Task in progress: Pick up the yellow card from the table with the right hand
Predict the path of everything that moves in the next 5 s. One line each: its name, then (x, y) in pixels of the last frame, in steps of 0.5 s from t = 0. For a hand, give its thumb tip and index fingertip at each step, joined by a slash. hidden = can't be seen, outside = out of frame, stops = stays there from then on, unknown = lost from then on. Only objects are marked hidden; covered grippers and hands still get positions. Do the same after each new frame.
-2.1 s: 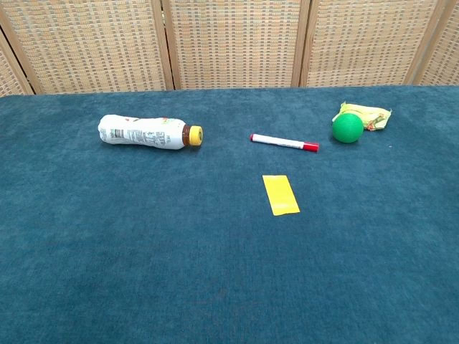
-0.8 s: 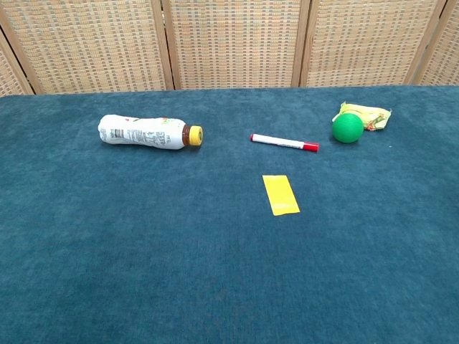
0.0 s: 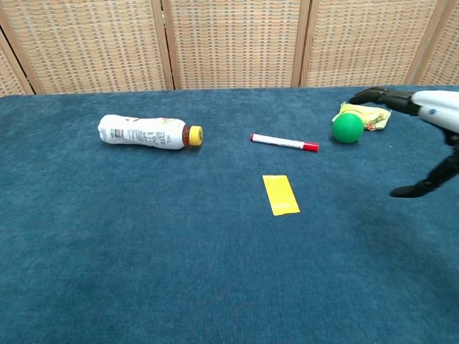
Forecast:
right robot hand: (392, 193)/(350, 101) (329, 196)/(303, 112) (304, 204)/(285, 127) (295, 212)/(278, 138) (291, 218)/(275, 146) (284, 217)/(271, 147) (277, 190)/(265, 123) (279, 185)/(267, 116) (282, 209)/(268, 139) (281, 213)/(268, 149) (280, 204)/(271, 159)

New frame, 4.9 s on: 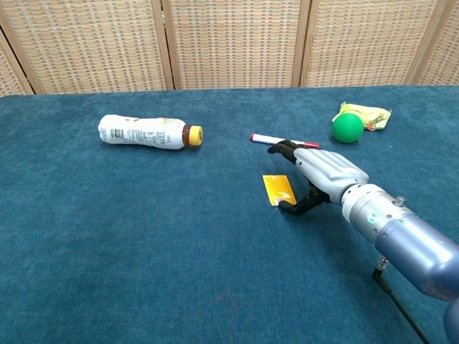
yellow card: (279, 191) (280, 191) (280, 191) (280, 190) (279, 189) (277, 185) (275, 173) (270, 151) (308, 131) (394, 140) (441, 180)
right robot hand: (279, 204)/(268, 150) (283, 206)/(283, 191) (283, 206)/(284, 198) (283, 203)/(284, 197) (283, 200)/(282, 195) (276, 186)/(274, 182) (267, 166)/(266, 162) (264, 134)/(263, 130) (311, 105)/(310, 101) (377, 100)/(376, 95) outside

